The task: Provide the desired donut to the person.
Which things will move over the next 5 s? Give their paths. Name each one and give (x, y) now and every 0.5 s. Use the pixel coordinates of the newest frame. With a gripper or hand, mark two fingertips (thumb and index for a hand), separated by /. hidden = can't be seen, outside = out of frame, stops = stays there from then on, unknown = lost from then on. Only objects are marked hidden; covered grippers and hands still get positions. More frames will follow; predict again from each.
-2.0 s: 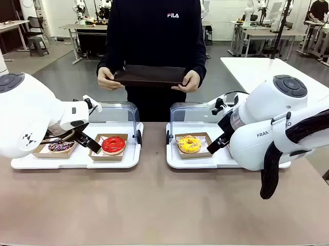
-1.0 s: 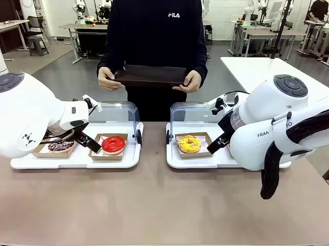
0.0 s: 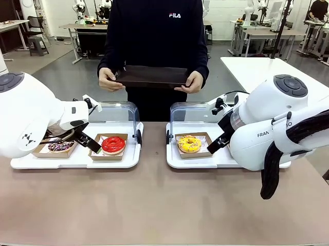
robot's left gripper: (99, 151)/(82, 140) (95, 150)/(78, 139) (62, 147)/(52, 137) (42, 145)/(35, 135) (26, 136)/(22, 123) (24, 130)/(20, 117) (22, 126)/(18, 112) stops
robot's right gripper: (227, 140)/(210, 151) (232, 133)/(216, 144) (267, 113)/(259, 126) (275, 109)/(272, 120) (276, 105)/(276, 114) (277, 103)/(279, 113) (275, 104)/(278, 115) (275, 104)/(278, 115) (275, 104)/(278, 115) (275, 104)/(279, 115) (292, 98)/(293, 109)

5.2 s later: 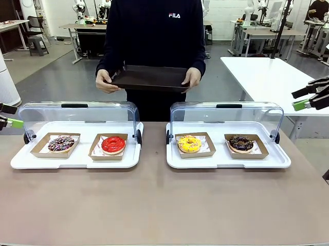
dark brown serving tray: (149, 78) (150, 78) (146, 78) (138, 78) (139, 78) (145, 78) (147, 78) stops
hand on the left: (111, 82)/(118, 88) (93, 86)/(91, 92) (66, 94)/(51, 101) stops
hand on the right: (182, 84)/(183, 92) (183, 84)/(185, 91) (180, 83)/(184, 90) (173, 81)/(175, 88) (175, 80)/(177, 87) (181, 81)/(182, 88) (183, 81)/(185, 88) stops
robot's left gripper: (22, 125)/(17, 111) (22, 125)/(17, 111) (22, 125)/(17, 111) (22, 125)/(17, 111) (22, 125)/(17, 111) (22, 125)/(17, 111) (22, 125)/(17, 111) (22, 125)/(17, 111) (31, 134)/(28, 120) (23, 145)/(23, 126) (23, 156)/(28, 135)

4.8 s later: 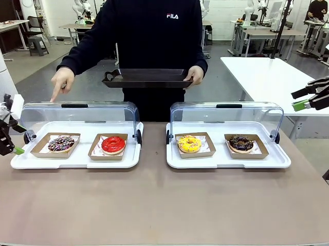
sprinkled donut in cardboard box: (56, 145) (56, 145) (56, 145) (56, 145) (56, 145) (55, 146) (55, 143) (44, 136) (27, 127) (5, 117) (1, 116)
hand on the left: (65, 92)/(51, 101) (65, 92)/(51, 102) (65, 92)/(51, 102) (65, 92)/(51, 102) (65, 92)/(51, 102) (65, 92)/(51, 102) (65, 93)/(51, 102) (65, 93)/(51, 102) (71, 90)/(62, 99) (87, 83)/(87, 90) (109, 79)/(104, 85)
robot's left gripper: (22, 152)/(24, 132) (30, 157)/(36, 136) (36, 155)/(42, 136) (36, 157)/(41, 143) (33, 159)/(38, 149) (35, 158)/(36, 156) (35, 155)/(35, 155) (24, 147)/(24, 147) outside outside outside

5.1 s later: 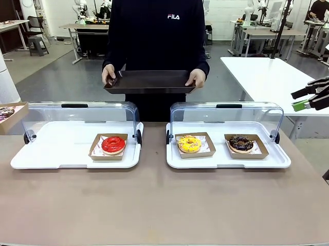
sprinkled donut in cardboard box: (2, 117) (2, 117) (2, 117) (2, 117) (2, 117) (2, 117) (2, 117) (15, 98) (56, 65) (101, 64) (126, 75)
dark brown serving tray: (150, 82) (149, 88) (148, 93) stops
hand on the left: (114, 78)/(106, 85) (107, 81)/(103, 89) (100, 84)/(100, 94) (97, 86)/(99, 96) (97, 88)/(99, 97) stops
hand on the right: (186, 85)/(191, 91) (192, 89)/(197, 95) (198, 92)/(203, 100) stops
robot's left gripper: outside outside outside outside outside outside outside outside (26, 67)/(26, 66) (78, 70)/(78, 70) (108, 79)/(108, 79)

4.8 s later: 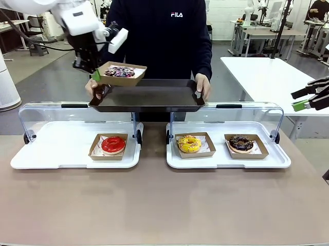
sprinkled donut in cardboard box: (121, 74) (132, 77) (130, 87) (129, 90) (129, 91) (129, 89) (133, 83) (138, 80) stops
dark brown serving tray: (148, 95) (148, 95) (148, 95) (148, 95) (148, 95) (148, 92) (151, 86) (154, 83) stops
hand on the left: (95, 87)/(99, 98) (95, 87)/(99, 98) (95, 87)/(99, 98) (95, 87)/(99, 98) (95, 87)/(98, 98) (97, 85)/(100, 95) (107, 77)/(106, 88) (113, 77)/(114, 85) (113, 76)/(113, 83) (114, 78)/(110, 84) (114, 80)/(110, 84)
hand on the right: (199, 92)/(204, 100) (199, 92)/(204, 100) (199, 92)/(204, 100) (199, 92)/(204, 100) (199, 91)/(204, 100) (199, 87)/(204, 98) (198, 81)/(202, 91) (196, 79)/(199, 88) (193, 84)/(198, 86) stops
robot's left gripper: (100, 79)/(100, 79) (113, 83)/(113, 83) (112, 93)/(112, 93) (109, 99)/(113, 89) (105, 98)/(110, 85) (97, 96)/(106, 83) (96, 98)/(105, 85) (96, 97)/(106, 84) (96, 97)/(106, 84) (58, 109)/(66, 99) (18, 127)/(26, 119)

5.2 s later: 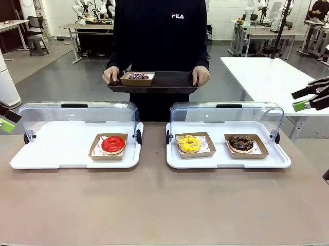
sprinkled donut in cardboard box: (138, 79) (138, 79) (137, 79) (137, 78) (139, 79) (138, 80) (134, 78) (132, 79) (140, 79) (144, 79) (145, 79)
dark brown serving tray: (153, 82) (153, 82) (153, 82) (153, 82) (154, 82) (154, 82) (151, 81) (150, 82) (157, 82) (160, 81) (161, 81)
hand on the left: (115, 80)/(109, 85) (115, 80)/(109, 85) (114, 80)/(109, 85) (115, 80)/(109, 85) (114, 83)/(109, 91) (113, 87)/(108, 101) (113, 88)/(108, 105) (111, 88)/(108, 105) (114, 89)/(108, 105) stops
hand on the right: (194, 85)/(199, 86) (193, 85)/(198, 86) (193, 85)/(198, 86) (194, 83)/(199, 86) (195, 80)/(199, 86) (193, 81)/(197, 86) (188, 80)/(192, 85) (187, 79)/(191, 84) (196, 79)/(200, 83) (200, 78)/(204, 82) (201, 77)/(206, 81)
robot's left gripper: (13, 130)/(20, 121) (4, 130)/(10, 119) (1, 125)/(5, 113) (1, 120)/(4, 107) (2, 121)/(5, 108) (1, 121)/(5, 108) (1, 121)/(5, 108) (1, 121)/(5, 108) (1, 121)/(5, 108) (3, 121)/(6, 108) (56, 139)/(62, 122)

